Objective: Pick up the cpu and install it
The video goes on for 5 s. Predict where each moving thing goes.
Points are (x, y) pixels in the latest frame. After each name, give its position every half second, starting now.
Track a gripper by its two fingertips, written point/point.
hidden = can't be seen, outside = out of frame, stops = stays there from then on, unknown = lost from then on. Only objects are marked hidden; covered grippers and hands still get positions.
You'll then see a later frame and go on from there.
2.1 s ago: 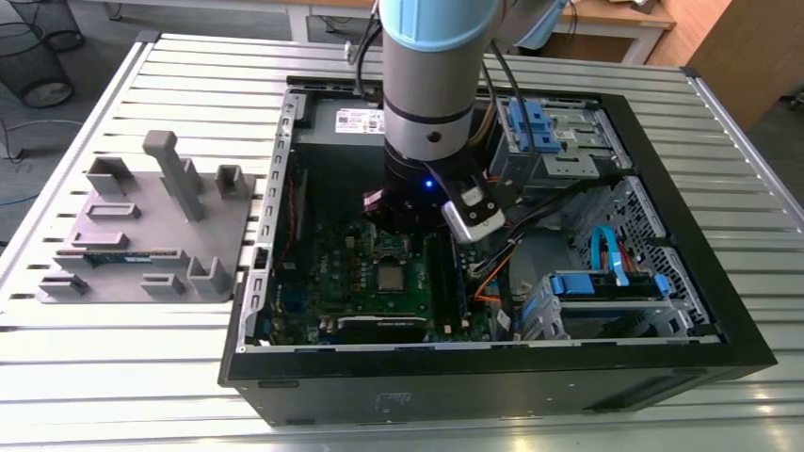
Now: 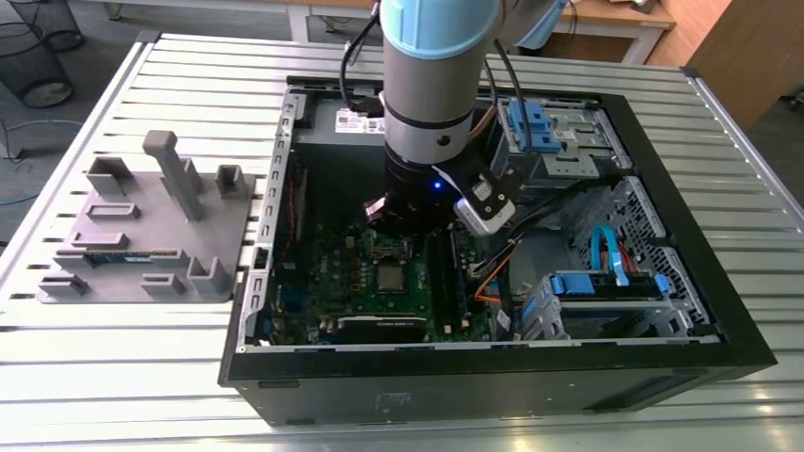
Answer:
gripper: (420, 247)/(420, 248) (420, 244)/(419, 244) (423, 243)/(423, 243) (426, 241)/(426, 241) (427, 240)/(426, 240) (427, 240)/(427, 240) (428, 240)/(427, 240) (431, 240)/(430, 240) stops

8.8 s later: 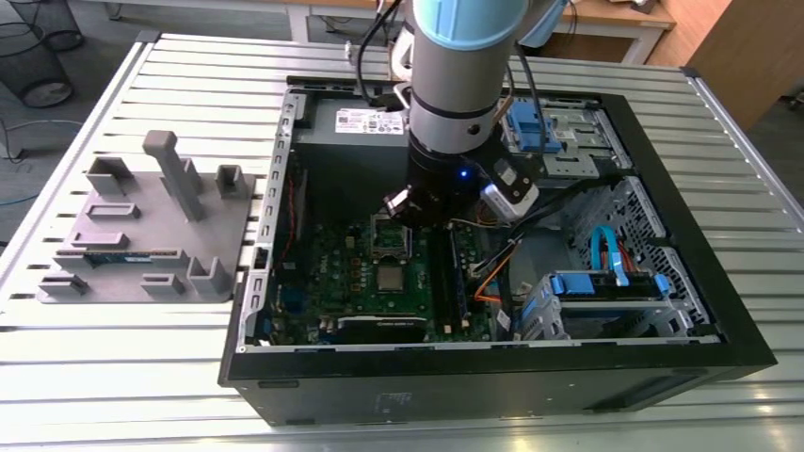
gripper: (436, 237)/(436, 237) (435, 234)/(435, 234) (432, 232)/(432, 232) (431, 228)/(431, 228) (430, 225)/(430, 225) (429, 224)/(428, 224) stops

